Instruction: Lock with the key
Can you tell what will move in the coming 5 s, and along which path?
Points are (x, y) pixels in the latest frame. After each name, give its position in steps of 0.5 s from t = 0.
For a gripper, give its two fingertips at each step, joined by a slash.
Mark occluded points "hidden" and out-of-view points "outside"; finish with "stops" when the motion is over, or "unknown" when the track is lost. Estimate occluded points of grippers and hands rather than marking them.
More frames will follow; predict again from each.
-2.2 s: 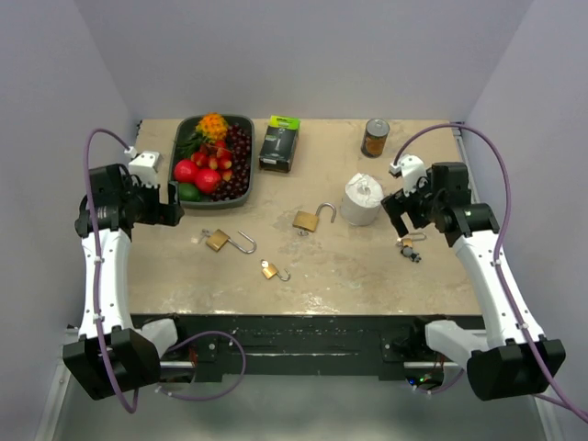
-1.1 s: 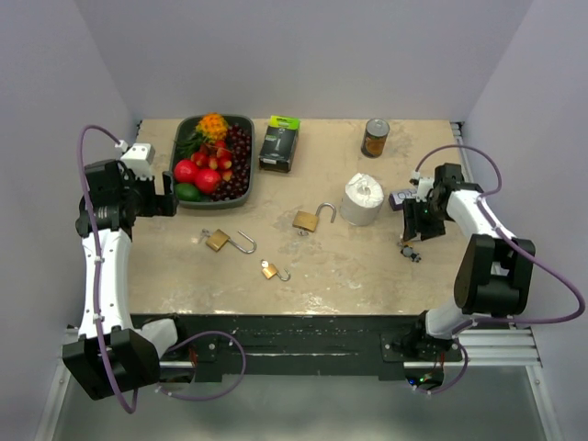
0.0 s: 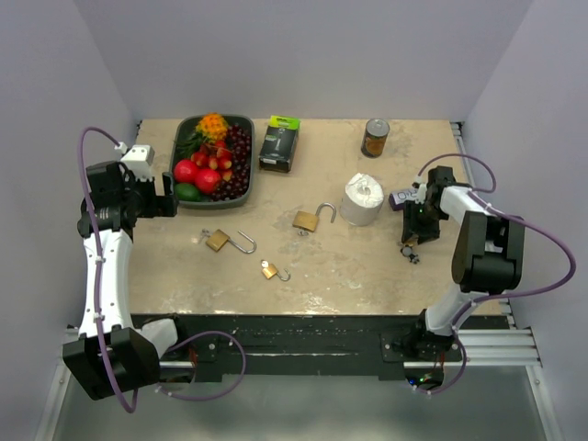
slim long-shackle brass padlock: (412, 240) (412, 240) (410, 233) hidden hidden (306, 259) (299, 268) (300, 270) (297, 262) (283, 235) (275, 214)
key with dark figure keychain: (409, 253) (409, 253) (405, 244) (383, 240) (353, 256) (327, 285) (317, 291) (321, 291) (316, 277) (298, 247) (288, 230)
robot's left gripper: (143, 200)/(177, 202) (143, 199)/(177, 201) (149, 199)/(181, 201) (174, 192)/(200, 209) (213, 196)/(227, 229) (272, 202)/(270, 232) (294, 238)/(286, 260) (294, 253)/(289, 264) (290, 261)/(290, 261) (268, 221)/(268, 222) (263, 209)/(263, 210)
robot's right gripper: (403, 241)/(418, 242) (402, 241)/(418, 243) (406, 240)/(414, 240) (395, 222)/(400, 219) (344, 237)/(343, 229) (314, 270)/(309, 261) (307, 280)/(301, 271) (307, 281)/(301, 272) (313, 284)/(295, 246) (321, 229)/(335, 194) (308, 240)/(310, 201)

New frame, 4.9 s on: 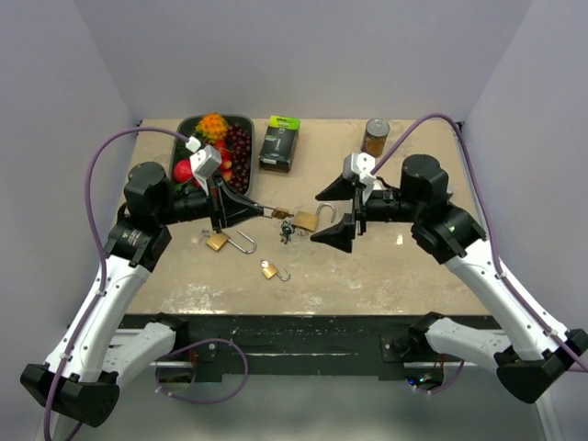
slim long-shackle brass padlock: (275, 212) (277, 221) (276, 226) (276, 229) (279, 236) (276, 232) (272, 227) (272, 225) (272, 226) (272, 219) (266, 194)
key with dark figure keychain: (288, 230) (289, 236) (291, 243) (294, 245) (297, 249) (291, 243) (286, 236) (285, 235) (284, 239) (302, 238) (370, 229)
robot's left gripper: (263, 208)/(263, 208) (264, 216)/(264, 216) (264, 219)/(264, 220) (266, 227)/(266, 228) (272, 231)/(272, 232) (275, 230)/(275, 231) (263, 219)/(263, 220) (264, 218)/(264, 218) (264, 218)/(264, 218) (264, 210)/(264, 210) (258, 188)/(258, 189)
robot's right gripper: (310, 236)/(315, 198) (288, 246)/(287, 214) (281, 229)/(281, 226) (281, 240)/(280, 236) (282, 244)/(281, 240) (283, 246)/(282, 241) (294, 232)/(294, 215) (289, 238)/(287, 222) (284, 234)/(284, 231) (295, 230)/(295, 230) (369, 207)/(369, 207)

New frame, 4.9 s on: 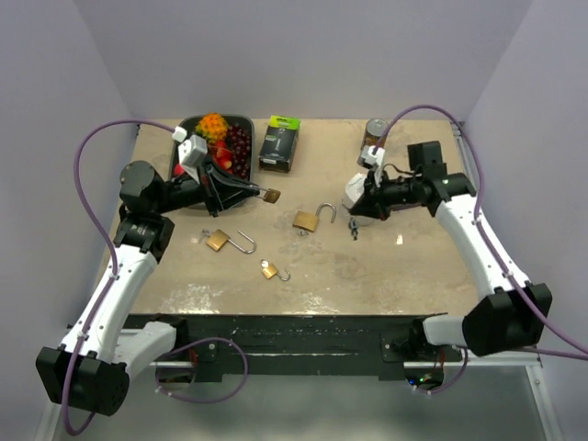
slim long-shackle brass padlock: (266, 194) (264, 196) (264, 201) (266, 212) (270, 224) (280, 240) (286, 237) (285, 235) (284, 232) hidden hidden
key with dark figure keychain: (354, 227) (439, 238) (459, 259) (452, 257) (445, 255) (444, 254) (444, 254) hidden hidden hidden (444, 254)
robot's left gripper: (258, 187)/(258, 188) (257, 189)/(257, 190) (258, 194)/(258, 195) (262, 209)/(262, 209) (263, 215)/(263, 216) (274, 232)/(274, 233) (280, 228)/(280, 228) (279, 225)/(280, 225) (279, 224)/(279, 223) (239, 196)/(259, 203) (226, 185)/(251, 202)
robot's right gripper: (350, 211)/(351, 211) (435, 226)/(435, 226) (460, 248)/(460, 248) (457, 249)/(458, 249) (440, 244)/(445, 242) (417, 214)/(438, 200) (320, 220)/(332, 188) (282, 246)/(288, 218) (283, 234)/(285, 225) (357, 212)/(362, 205) (418, 251)/(425, 247)

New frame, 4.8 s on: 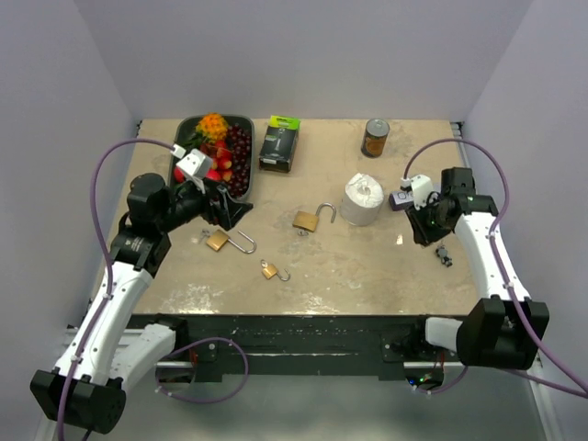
robot's left gripper: (227, 185)/(251, 203) (228, 187)/(253, 201) (230, 184)/(254, 198) (229, 185)/(254, 200) (228, 189)/(253, 203) (230, 195)/(252, 214) (242, 211)/(246, 244) (272, 247)/(253, 272) (279, 261)/(260, 277) (277, 266)/(267, 276) (284, 248)/(279, 259)
robot's right gripper: (416, 240)/(423, 235) (419, 260)/(426, 257) (417, 263)/(425, 260) (418, 265)/(425, 262) (419, 263)/(426, 260) (408, 259)/(429, 253) (413, 196)/(440, 186) (409, 159)/(439, 147) (400, 174)/(428, 167) stops

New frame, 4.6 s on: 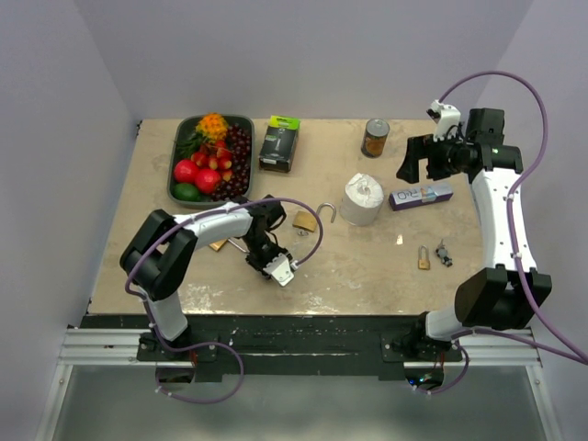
small brass padlock with key: hidden hidden hidden (285, 171) (282, 170) (287, 176) (294, 188) (300, 212) (299, 231) (295, 237) (290, 229)
robot's left gripper: (277, 267)/(268, 275) (283, 237)/(281, 248) (278, 176)/(286, 184) (281, 174)/(291, 180) (277, 173)/(288, 178) (277, 179)/(288, 187) (269, 189)/(286, 214) (274, 203)/(276, 229) (280, 211)/(280, 231) (287, 227)/(287, 237) (285, 228)/(285, 229)
robot's right gripper: (398, 175)/(426, 168) (396, 170)/(423, 165) (332, 170)/(351, 162) (286, 172)/(300, 165) (280, 174)/(288, 170) (282, 183)/(283, 183) (300, 189)/(301, 188) (306, 213)/(306, 212) (303, 233)/(303, 232) (299, 239)/(298, 237) (295, 242)/(297, 214)

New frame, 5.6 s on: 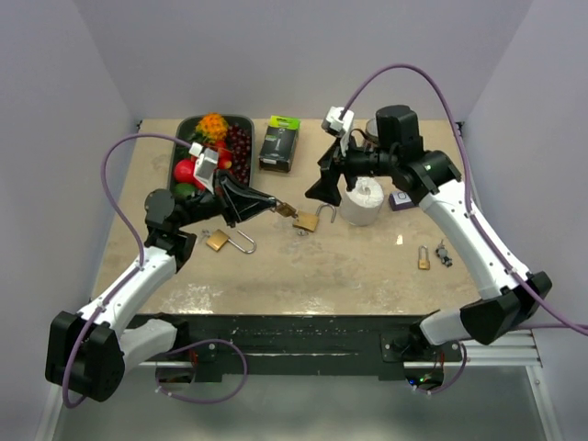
small brass padlock with key: (284, 209) (283, 199) (281, 197) (280, 197) (286, 207) (286, 213) (286, 214) (285, 214) (289, 218) (294, 224) (297, 229)
robot's left gripper: (275, 199)/(275, 200) (273, 190)/(273, 191) (273, 189)/(273, 189) (272, 186)/(274, 196) (270, 184)/(272, 205) (273, 204)/(272, 217) (273, 210)/(273, 210) (274, 211)/(274, 211) (283, 215)/(283, 215) (288, 222)/(288, 222) (292, 227)/(292, 228)
robot's right gripper: (306, 192)/(318, 163) (296, 206)/(300, 173) (280, 212)/(281, 192) (280, 208)/(281, 205) (290, 216)/(289, 213) (291, 222)/(291, 219) (290, 224)/(290, 221) (287, 223)/(287, 220) (290, 229)/(290, 226) (295, 235)/(295, 232) (298, 240)/(298, 236)

